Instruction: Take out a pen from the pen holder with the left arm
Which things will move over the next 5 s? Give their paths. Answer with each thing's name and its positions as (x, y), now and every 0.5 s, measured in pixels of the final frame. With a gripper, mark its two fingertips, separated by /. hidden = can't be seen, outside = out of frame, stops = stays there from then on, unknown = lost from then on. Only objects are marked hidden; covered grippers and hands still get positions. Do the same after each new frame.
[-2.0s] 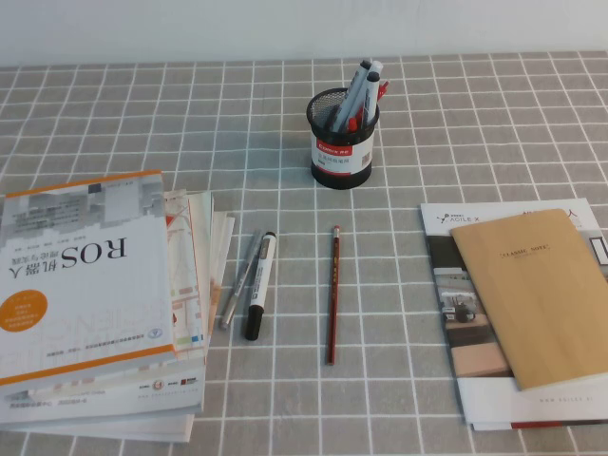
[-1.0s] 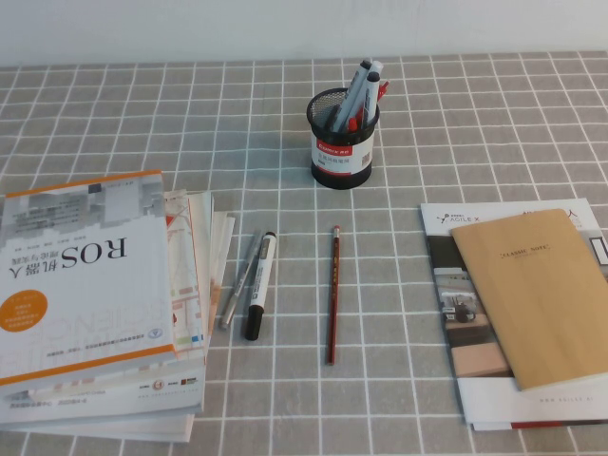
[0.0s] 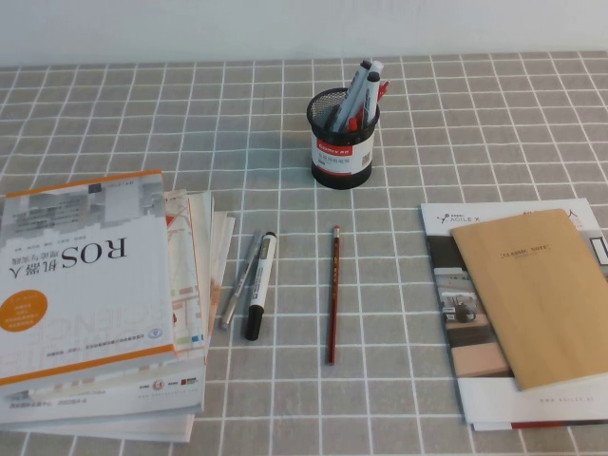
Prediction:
white marker with black cap: (367, 122) (367, 122) (367, 122) (367, 122) (367, 122) (367, 122) (367, 122) (367, 122) (367, 122) (368, 115) (369, 73)
black robot gripper: outside outside outside outside (163, 122)/(171, 152) (240, 104)/(257, 127) (317, 87)/(343, 102) (363, 78)/(393, 89) (362, 83)/(386, 91) (363, 76)/(382, 83) (367, 63)/(382, 68)

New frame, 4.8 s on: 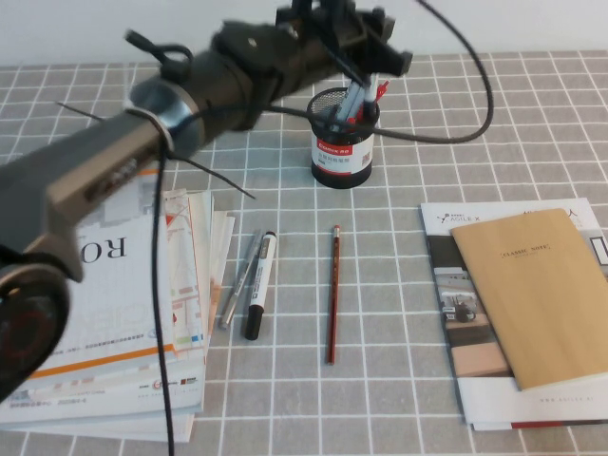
white marker with black cap: (370, 105) (369, 25) (258, 216) (277, 283) (286, 284) stops
black robot gripper: (367, 63)/(382, 68) outside (269, 159)/(286, 163) (274, 233)/(292, 235) (274, 242)/(299, 240) (274, 189)/(300, 188) (272, 109)/(289, 112) (220, 168)/(232, 177) (106, 293)/(110, 312) (5, 401)/(11, 418) outside

